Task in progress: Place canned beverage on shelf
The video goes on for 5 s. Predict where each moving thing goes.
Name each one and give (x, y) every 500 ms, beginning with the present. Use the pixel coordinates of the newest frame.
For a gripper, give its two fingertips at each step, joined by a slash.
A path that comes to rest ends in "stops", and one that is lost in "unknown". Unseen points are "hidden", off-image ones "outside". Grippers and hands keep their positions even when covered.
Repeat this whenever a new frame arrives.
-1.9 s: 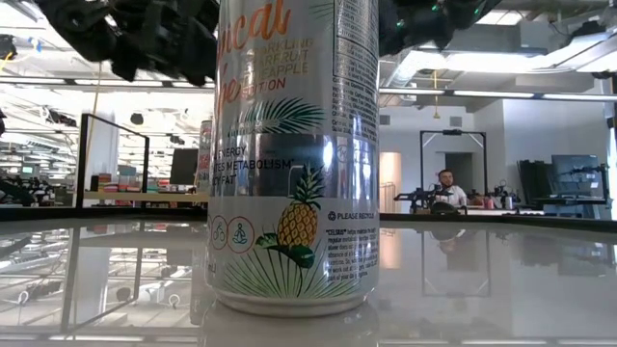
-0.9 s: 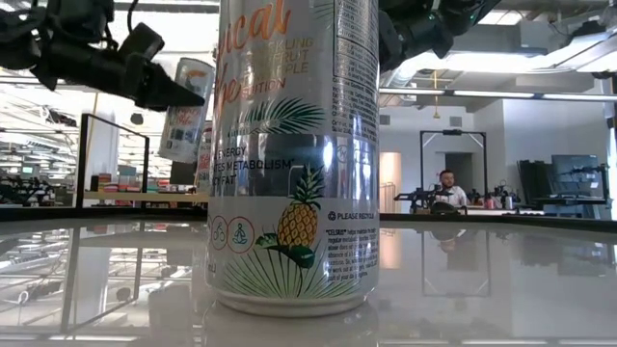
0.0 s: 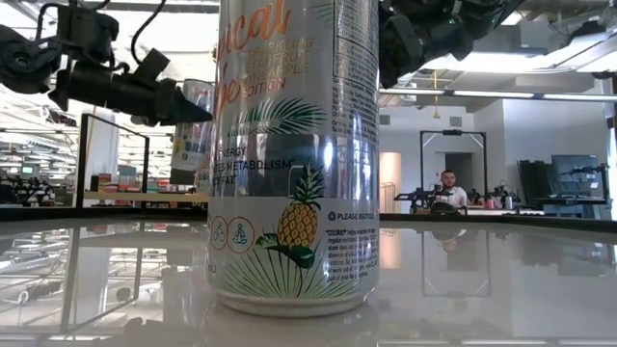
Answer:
white Celsius Tropical Vibe can: (194, 126) (193, 126) (192, 128) (190, 114) (188, 105) (187, 104) (185, 113) (181, 119) (181, 120) (183, 115) (189, 101)
robot's left gripper: (204, 116)/(211, 114) (203, 117)/(210, 116) (202, 120)/(210, 118) (214, 113)/(213, 107) (217, 93)/(202, 82) (217, 95)/(204, 85) (216, 102)/(202, 95) (213, 109)/(198, 101) (212, 113)/(197, 105) (214, 112)/(200, 103) (221, 95)/(208, 85)
robot's right gripper: (330, 86)/(324, 97) (331, 91)/(328, 101) (332, 94)/(332, 107) (313, 39)/(309, 55) (285, 1)/(284, 18) (228, 8)/(229, 28) (249, 25)/(249, 45) (263, 18)/(264, 43) outside/(250, 12) (244, 1)/(246, 32) (235, 11)/(247, 41)

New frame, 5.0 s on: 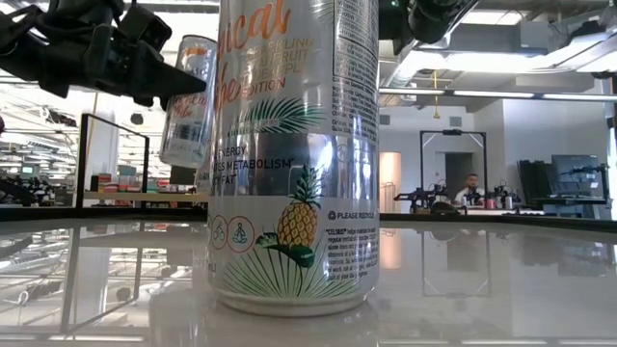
white Celsius Tropical Vibe can: (189, 101) (196, 98) (202, 96) (202, 97) (203, 104) (202, 107) (201, 108) (196, 116) (188, 135) (181, 150) (181, 150)
robot's left gripper: (221, 95)/(208, 85) (226, 91)/(215, 82) (228, 90)/(222, 83) (228, 91)/(223, 83) (223, 88)/(216, 69) (225, 86)/(216, 71) (222, 88)/(220, 80) (193, 94)/(200, 92) (186, 123)/(196, 120) (184, 126)/(194, 124) (180, 128)/(196, 125)
robot's right gripper: (235, 11)/(247, 41) (200, 39)/(218, 61) (204, 43)/(221, 63) (207, 47)/(220, 62) (210, 55)/(222, 71) (209, 55)/(221, 71) (213, 49)/(229, 71) (240, 48)/(254, 69) stops

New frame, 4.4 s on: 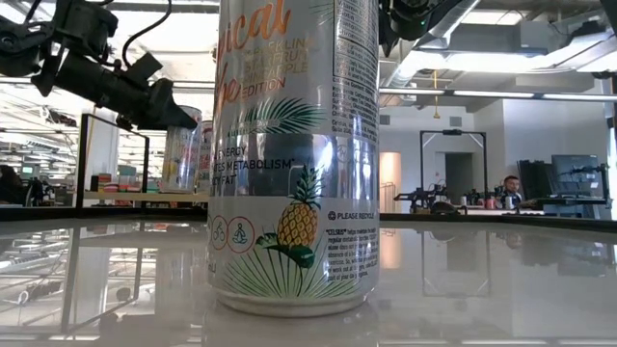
white Celsius Tropical Vibe can: (181, 150) (181, 150) (181, 150) (180, 149) (180, 149) (180, 149) (178, 151) (173, 152) (168, 153) stops
robot's left gripper: (184, 127)/(194, 124) (183, 127)/(195, 124) (182, 119)/(199, 116) (185, 95)/(200, 91) (210, 89)/(218, 93) (213, 122)/(214, 122) (206, 143)/(206, 143) (192, 150)/(192, 150) (179, 156)/(179, 156) (170, 165)/(170, 165) (160, 165)/(160, 165)
robot's right gripper: (241, 52)/(255, 72) (240, 50)/(254, 71) (241, 55)/(255, 75) (242, 58)/(255, 78) (248, 59)/(261, 79) (272, 53)/(282, 74) stops

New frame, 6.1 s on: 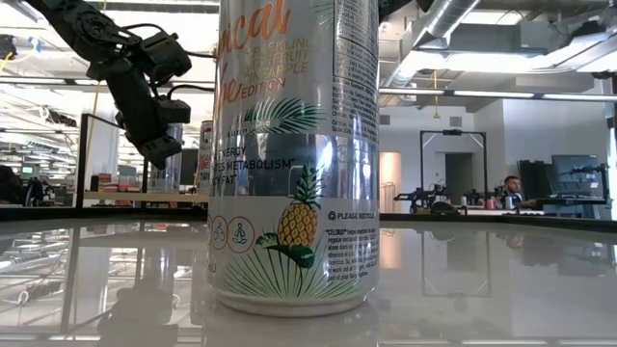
white Celsius Tropical Vibe can: (294, 145) (294, 145) (294, 145) (294, 145) (294, 145) (296, 141) (298, 137) (294, 129) (262, 104) (231, 79) (212, 65)
robot's left gripper: (162, 166)/(162, 166) (187, 146)/(187, 146) (160, 67)/(160, 67) (79, 7)/(75, 5) (124, 5)/outside (160, 12)/outside (166, 13)/outside (167, 16)/(130, 6) (164, 14)/(128, 4) (179, 54)/(163, 38) (199, 65)/(179, 39)
robot's right gripper: (271, 41)/(277, 68) (271, 17)/(273, 53) outside/(268, 29) outside outside outside outside/(312, 52) outside/(305, 11) outside/(247, 10) (232, 32)/(222, 52) (231, 7)/(219, 25)

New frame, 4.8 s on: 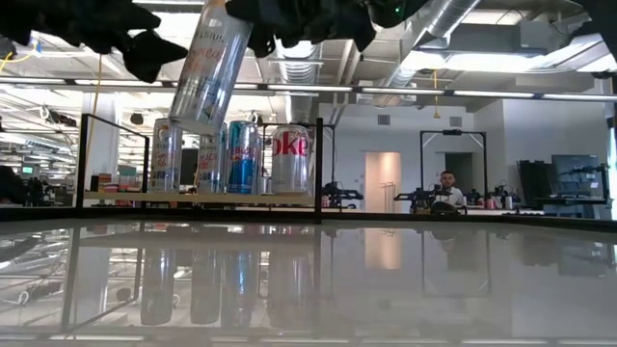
white Celsius Tropical Vibe can: (212, 65) (213, 66) (213, 67) (215, 66) (218, 62) (221, 58) (221, 53) (220, 46) (221, 68) (222, 81) (222, 81)
robot's left gripper: (187, 53)/(164, 26) (222, 78)/(203, 53) (236, 79)/(212, 54) (237, 77)/(220, 57) (236, 65)/(221, 47) (233, 62)/(228, 47) (234, 51)/(226, 34) (234, 50)/(226, 32) (234, 52)/(226, 34) (236, 62)/(226, 35) (226, 52)/(214, 29)
robot's right gripper: (230, 5)/(217, 24) (230, 10)/(219, 28) (228, 12)/(218, 31) (235, 15)/(228, 48) (304, 44)/(300, 75) (262, 84)/(274, 101) (234, 62)/(249, 83) (200, 54)/(217, 76) (204, 72)/(219, 88) (208, 104)/(223, 116) (209, 103)/(224, 115)

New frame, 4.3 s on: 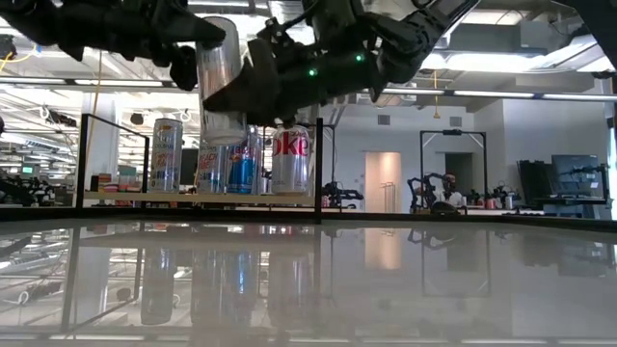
white Celsius Tropical Vibe can: (222, 81) (222, 81) (223, 81) (224, 86) (227, 91) (227, 90) (223, 90) (206, 99) (189, 108) (170, 130) (157, 146)
robot's left gripper: (236, 67)/(226, 37) (227, 57)/(215, 34) (231, 52)/(220, 29) (235, 49)/(228, 31) (234, 56)/(228, 41) (235, 63)/(228, 45) (236, 60)/(229, 47) (226, 59)/(220, 48) (199, 68)/(197, 62) (183, 93)/(183, 89) (173, 109)/(175, 107)
robot's right gripper: (207, 99)/(221, 112) (208, 102)/(223, 115) (210, 103)/(224, 114) (213, 106)/(227, 117) (215, 112)/(229, 122) (214, 108)/(228, 118) (215, 111)/(229, 121) (215, 113)/(234, 127) (248, 121)/(262, 134) (247, 120)/(260, 131) (244, 117)/(256, 126)

